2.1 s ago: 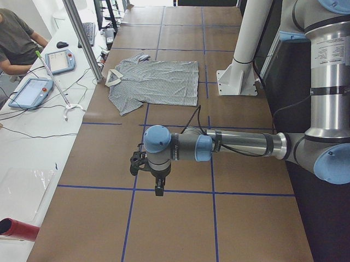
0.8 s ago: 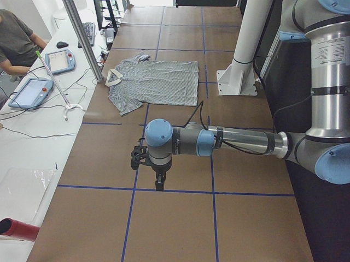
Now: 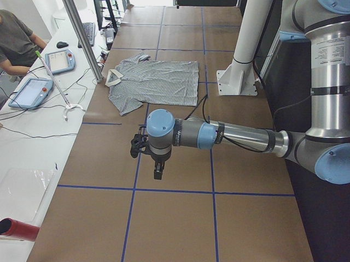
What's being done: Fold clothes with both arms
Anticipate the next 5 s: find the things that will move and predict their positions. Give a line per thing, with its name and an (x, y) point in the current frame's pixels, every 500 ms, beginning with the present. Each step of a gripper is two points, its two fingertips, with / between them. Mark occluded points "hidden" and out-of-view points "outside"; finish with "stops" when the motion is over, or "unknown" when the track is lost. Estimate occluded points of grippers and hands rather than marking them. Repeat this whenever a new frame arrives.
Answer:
robot's left gripper: (159, 176)/(163, 157) (159, 176)/(163, 156) (160, 173)/(163, 153) (158, 168)/(163, 149) (162, 169)/(167, 150) (163, 170)/(168, 151) stops
robot's right gripper: (179, 11)/(177, 7) (178, 13)/(177, 9) (173, 20)/(173, 16) (159, 35)/(160, 31) (146, 48)/(149, 44) (142, 55)/(145, 50) (142, 56)/(144, 52) (143, 55)/(143, 54) (139, 55)/(139, 55) (135, 60)/(135, 60) (132, 63)/(132, 63)

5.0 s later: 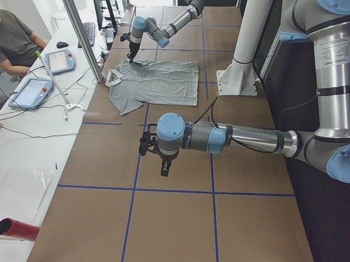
robot's left gripper: (165, 171)/(169, 152) (155, 163)/(158, 144) (133, 139)/(136, 123) (127, 121)/(127, 109) (123, 112)/(123, 103) (122, 114)/(122, 107) (122, 116)/(123, 110) (124, 116)/(124, 111) (123, 113)/(123, 113) (123, 101)/(123, 101) (126, 90)/(126, 89)
robot's right gripper: (132, 64)/(132, 64) (131, 66)/(134, 63) (134, 57)/(139, 54) (144, 46)/(148, 43) (150, 43)/(153, 40) stops

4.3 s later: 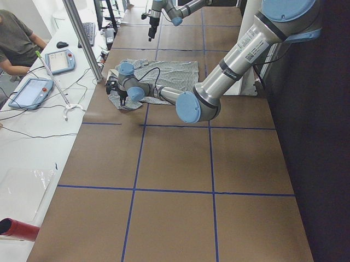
robot's left gripper: (123, 106)/(123, 106) (124, 93)/(124, 93) (127, 88)/(127, 88) (125, 86)/(125, 86) (126, 87)/(126, 87) (131, 85)/(131, 81) (152, 86)/(152, 79) (163, 89)/(163, 81) stops
robot's right gripper: (151, 43)/(154, 40) (152, 41)/(155, 39) (152, 42)/(155, 39) (153, 42)/(156, 39) (153, 42)/(156, 39) (155, 46)/(159, 44) (176, 54)/(180, 52) (190, 60)/(194, 58) (194, 64)/(198, 61) stops

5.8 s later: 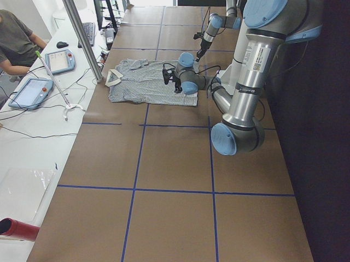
striped polo shirt: (153, 82) (153, 82) (153, 82) (153, 82) (153, 82) (153, 82) (157, 82) (162, 81) (165, 80) (161, 81) (158, 82)
robot's left gripper: (175, 92)/(173, 83) (193, 101)/(190, 92) (196, 107)/(193, 99) (195, 108)/(193, 101) (195, 108)/(193, 103) (196, 107)/(195, 105) (197, 102)/(197, 102) (202, 92)/(202, 92) (215, 85)/(215, 84) (213, 79)/(213, 79) (187, 79)/(187, 79)
robot's right gripper: (198, 62)/(198, 62) (198, 62)/(198, 62) (198, 62)/(198, 62) (198, 62)/(198, 62) (198, 62)/(198, 62) (198, 62)/(198, 62) (198, 62)/(198, 62) (201, 59)/(201, 58) (208, 52)/(208, 52) (203, 49)/(203, 49) (185, 47)/(185, 47)

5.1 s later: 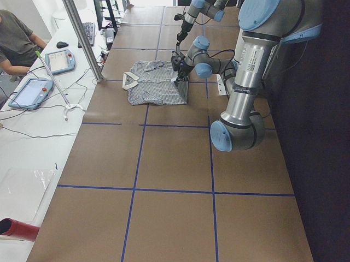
robot's left gripper: (178, 81)/(177, 81) (154, 91)/(154, 91) (142, 96)/(142, 96) (139, 100)/(139, 99) (138, 101)/(138, 101) (138, 101)/(138, 101) (138, 100)/(137, 97) (137, 96)/(137, 93) stops
robot's right gripper: (178, 47)/(178, 46) (155, 53)/(155, 52) (144, 57)/(144, 56) (140, 57)/(140, 57) (139, 57)/(139, 57) (139, 59)/(140, 57) (141, 58)/(144, 56) (157, 57)/(161, 55) (165, 60)/(170, 57) (168, 62)/(173, 60) (169, 63)/(173, 61)

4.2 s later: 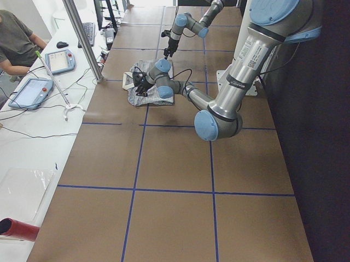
striped polo shirt: (150, 83) (150, 83) (150, 83) (151, 83) (154, 81) (176, 74) (183, 72) (188, 71) stops
robot's left gripper: (137, 96)/(137, 92) (138, 95)/(137, 92) (138, 96)/(137, 93) (138, 96)/(137, 93) (138, 95)/(137, 91) (143, 85)/(143, 81) (155, 79)/(153, 66) (177, 81)/(173, 70) (188, 92)/(184, 83) (194, 97)/(190, 89) (195, 97)/(191, 91)
robot's right gripper: (166, 60)/(171, 58) (169, 63)/(173, 60) (169, 63)/(172, 61) (170, 62)/(170, 62) (178, 57)/(178, 57) (205, 53)/(205, 53) (220, 53)/(221, 51) (209, 51)/(215, 47) (188, 47)/(195, 45) stops

